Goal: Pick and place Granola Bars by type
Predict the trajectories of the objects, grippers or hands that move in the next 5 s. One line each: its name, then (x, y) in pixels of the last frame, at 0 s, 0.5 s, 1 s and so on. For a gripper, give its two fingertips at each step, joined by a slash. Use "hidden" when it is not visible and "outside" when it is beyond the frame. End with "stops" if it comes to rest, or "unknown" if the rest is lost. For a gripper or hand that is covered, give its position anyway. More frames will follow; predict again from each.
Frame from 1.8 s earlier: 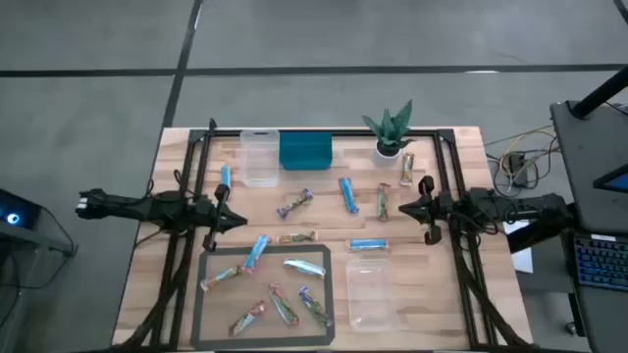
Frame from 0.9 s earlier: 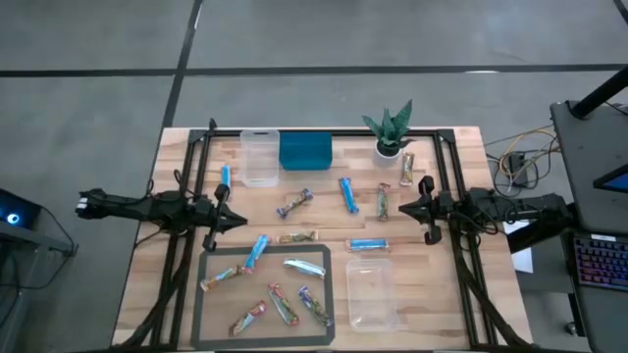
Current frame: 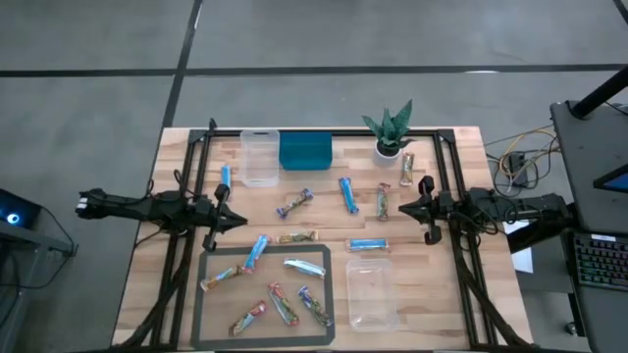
robot's right gripper: (397, 209)/(397, 209) (398, 208)/(398, 208) (398, 208)/(398, 208) (398, 208)/(398, 208) (402, 208)/(402, 208) (397, 197)/(397, 194) (383, 183)/(383, 181) (375, 149)/(376, 147) (375, 140)/(380, 137) (386, 156)/(400, 154) (379, 175)/(394, 174)

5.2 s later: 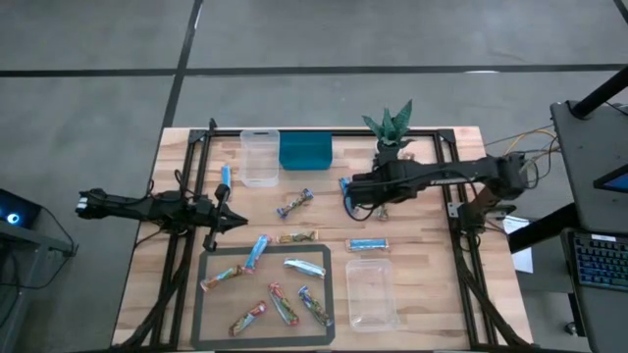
granola bar with red wrapper ends: (383, 202) hidden hidden hidden hidden hidden hidden hidden (380, 209) (381, 235) (369, 254)
robot's right gripper: (378, 178)/(392, 177) (389, 193)/(403, 193) (385, 200)/(398, 201) (380, 203)/(393, 205) (378, 204)/(391, 204) (380, 203)/(386, 203) (380, 201)/(381, 201) (370, 191)/(371, 191) (385, 211)/(385, 211) (383, 238)/(383, 237) (370, 256)/(370, 256)

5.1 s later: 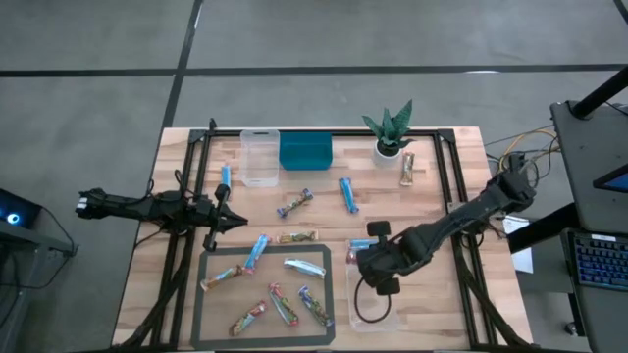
granola bar with red wrapper ends: (367, 258) (368, 269) (368, 272) stops
robot's right gripper: (369, 260)/(369, 260) (371, 274)/(371, 274) (368, 274)/(368, 274) (370, 274)/(370, 274) (371, 279)/(369, 272) (370, 276)/(367, 264) (368, 272)/(365, 260) (371, 266)/(368, 253) (368, 266)/(366, 252) (363, 267)/(362, 253) (362, 267)/(361, 253)

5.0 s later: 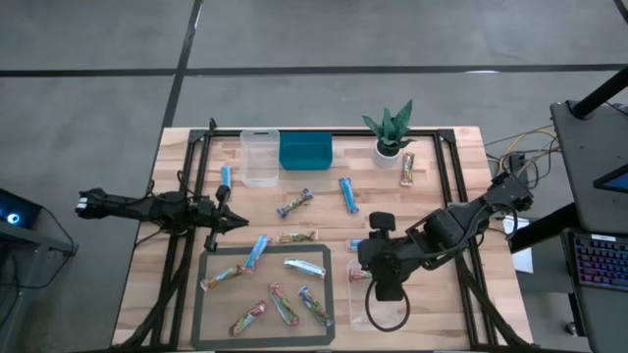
robot's left gripper: (250, 225)/(250, 225) (250, 225)/(250, 225) (250, 222)/(250, 222) (247, 218)/(247, 218) (238, 190)/(238, 192) (233, 183)/(237, 187) (222, 175)/(228, 177) (215, 176)/(223, 178) (211, 184)/(223, 186) (214, 183)/(227, 186) (215, 186)/(228, 188)
robot's right gripper: (362, 267)/(361, 253) (362, 267)/(361, 253) (362, 267)/(361, 253) (361, 266)/(361, 252) (341, 253)/(341, 239) (309, 216)/(309, 202) (289, 214)/(289, 200) (289, 224)/(288, 211) stops

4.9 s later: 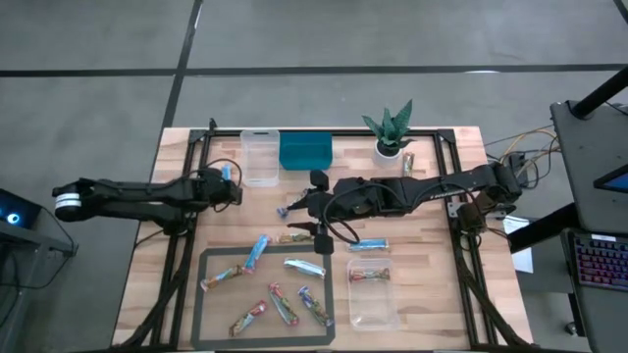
light blue granola bar: (226, 182) (226, 183) (227, 183) (227, 183) (228, 181) (226, 165) (234, 141) (256, 134) (272, 138) (280, 153) (298, 170)
robot's left gripper: (216, 185)/(228, 187) (218, 188)/(229, 190) (220, 192)/(230, 194) (225, 193)/(228, 194) (223, 192)/(224, 192) (221, 171)/(222, 171) (231, 149)/(231, 149) (251, 145)/(251, 146) (266, 150)/(266, 151) (276, 165)/(276, 166) (294, 181)/(294, 182)
robot's right gripper: (288, 224)/(288, 210) (288, 224)/(288, 210) (288, 224)/(288, 210) (288, 224)/(288, 210) (288, 224)/(288, 210) (288, 222)/(288, 208) (291, 214)/(292, 200) (303, 200)/(305, 180) (311, 199)/(314, 170) (304, 187)/(310, 159) (302, 184)/(308, 156)

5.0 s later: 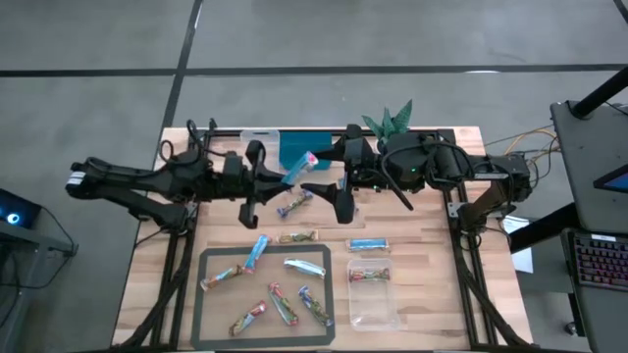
light blue granola bar: (298, 170) (311, 174) (310, 173) (310, 173) (310, 174) (330, 180) (354, 213) (364, 238) hidden hidden hidden
robot's left gripper: (294, 181)/(294, 182) (305, 187)/(305, 188) (304, 186)/(304, 187) (304, 185)/(304, 186) (304, 182)/(304, 188) (288, 168)/(287, 183) (280, 164)/(280, 180) (275, 163)/(280, 177) (271, 163)/(276, 177) stops
robot's right gripper: (302, 184)/(308, 156) (302, 183)/(307, 159) (303, 187)/(307, 164) (304, 181)/(306, 170) (305, 176)/(305, 174) (325, 180)/(325, 180) (351, 212)/(351, 212) (360, 235)/(360, 235) (366, 265)/(366, 265) (369, 285)/(369, 285) (365, 289)/(365, 289)

